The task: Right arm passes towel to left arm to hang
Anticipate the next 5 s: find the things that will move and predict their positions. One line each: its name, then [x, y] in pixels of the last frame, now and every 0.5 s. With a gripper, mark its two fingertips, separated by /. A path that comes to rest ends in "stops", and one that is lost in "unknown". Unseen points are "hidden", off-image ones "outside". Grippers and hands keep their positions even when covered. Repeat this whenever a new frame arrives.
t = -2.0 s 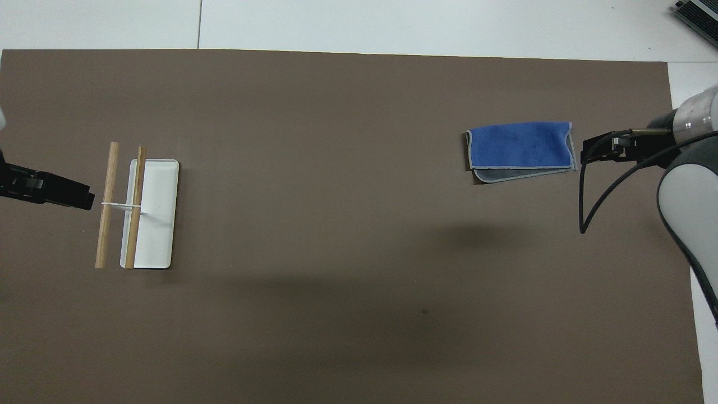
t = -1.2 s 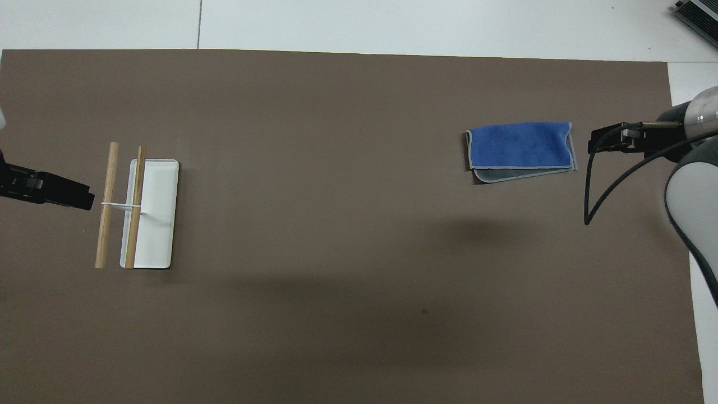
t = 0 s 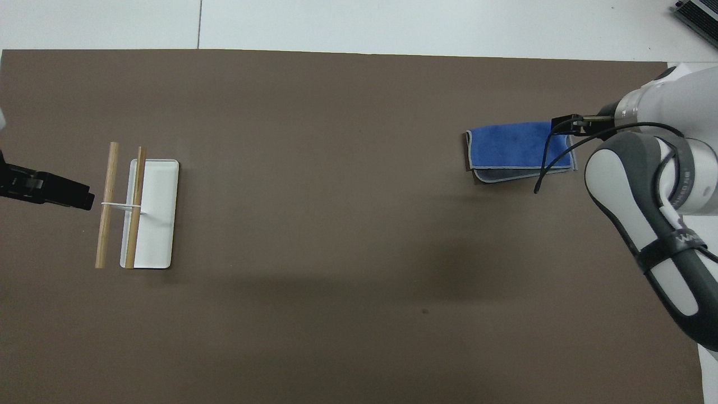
blue folded towel: [521, 151] [521, 151] [521, 151] [521, 151] [522, 151] [527, 150] [531, 149] [537, 147] [586, 153] [600, 153] [503, 167]
robot's right gripper: [597, 133]/[554, 130] [585, 133]/[545, 132] [584, 133]/[546, 132] [579, 134]/[542, 133] [574, 137]/[538, 136] [565, 134]/[546, 133] [556, 134]/[555, 134] [567, 129]/[565, 129] [600, 131]/[598, 131] [623, 127]/[621, 127] [513, 139]/[511, 139]

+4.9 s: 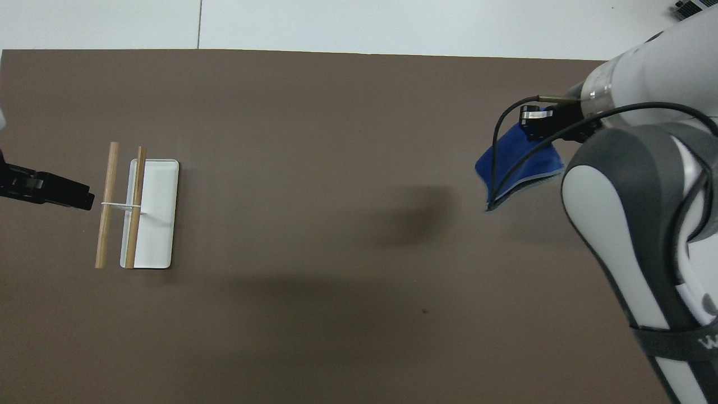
blue folded towel: [521, 160] [440, 189] [384, 208] [354, 213] [328, 198] [310, 188] [298, 177] [289, 150] [292, 150] stops
robot's left gripper: [87, 202]/[23, 191] [88, 194]/[23, 185] [116, 181]/[54, 184] [168, 181]/[119, 216] [221, 197]/[190, 252] [223, 182]/[214, 247] [238, 162]/[240, 223] [287, 151]/[295, 206] [298, 147]/[305, 178] [297, 158]/[298, 159] [292, 156]/[292, 157]
robot's right gripper: [530, 135]/[528, 135] [444, 163]/[442, 162] [393, 185]/[391, 183] [370, 190]/[369, 188] [354, 174]/[353, 171] [340, 163]/[340, 160] [321, 158]/[321, 155] [312, 129]/[313, 126] [312, 128]/[313, 125] [313, 127]/[313, 125] [321, 122]/[322, 119]

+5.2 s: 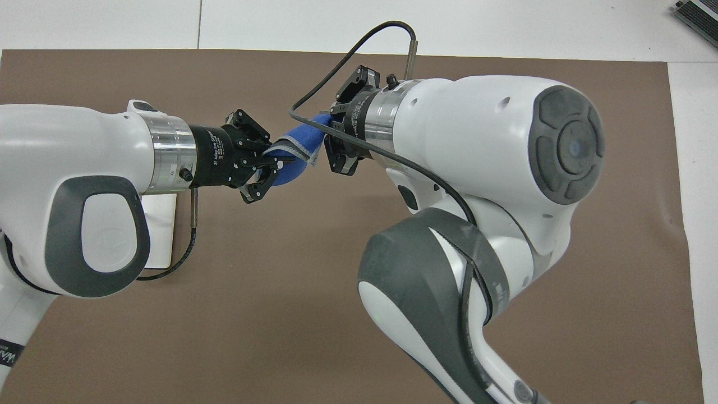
blue folded towel: [296, 150] [301, 152] [274, 164] [225, 167] [165, 169] [125, 169] [125, 181] [124, 185] [125, 188] [127, 188] [133, 187]
robot's left gripper: [289, 156]/[289, 157] [280, 158]/[280, 160] [258, 156]/[259, 158] [207, 159]/[207, 160] [140, 161]/[140, 162] [95, 155]/[96, 157] [96, 169]/[97, 170] [91, 176]/[91, 177] [76, 161]/[86, 195] [50, 147]/[70, 193] [15, 138]/[48, 185]
robot's right gripper: [324, 120]/[325, 116] [358, 124]/[361, 74] [427, 111]/[397, 62] [511, 95]/[464, 85] [569, 97]/[516, 107] [606, 116]/[550, 125] [649, 130]/[592, 136] [669, 140]/[610, 145] [655, 160]/[596, 160] [654, 166]/[594, 166] [655, 166]/[596, 167]

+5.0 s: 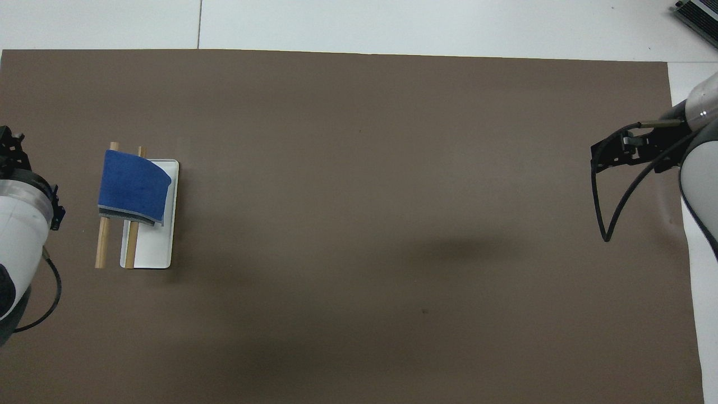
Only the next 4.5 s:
robot's left gripper: [17, 139]/[49, 186] [22, 126]/[60, 175] [87, 120]/[116, 174] [103, 119]/[101, 177] [95, 145]/[54, 188] [58, 177]/outside [56, 188]/outside [65, 184]/[0, 176] [68, 203]/[6, 194] [64, 203]/[1, 198]

